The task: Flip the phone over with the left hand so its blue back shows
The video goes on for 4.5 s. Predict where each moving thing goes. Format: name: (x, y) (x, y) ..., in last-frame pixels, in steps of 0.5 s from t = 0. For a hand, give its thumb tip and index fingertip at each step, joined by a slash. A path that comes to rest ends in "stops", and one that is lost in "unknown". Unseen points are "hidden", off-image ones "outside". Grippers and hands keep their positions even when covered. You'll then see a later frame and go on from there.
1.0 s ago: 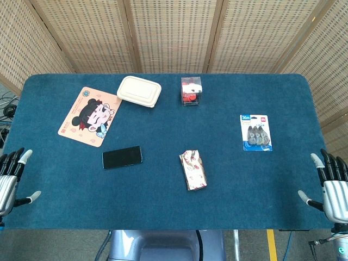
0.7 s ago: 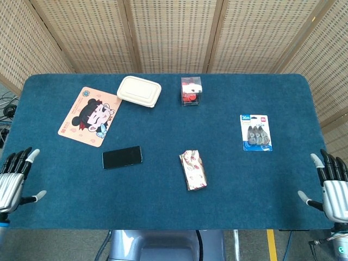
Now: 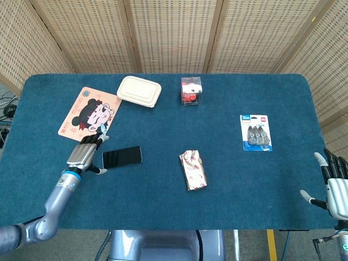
phone with blue back: (122, 157) (122, 157) (122, 157) (122, 157) (122, 157) (131, 154) (141, 151) (134, 151) (125, 155) (112, 163)
left robot hand: (107, 170)/(108, 137) (129, 167)/(130, 141) (134, 166)/(135, 142) (138, 165)/(138, 142) (137, 165)/(137, 145) (143, 163)/(144, 142) (146, 160)/(148, 137) (139, 159)/(140, 135) (121, 162)/(122, 139) (103, 167)/(92, 130)

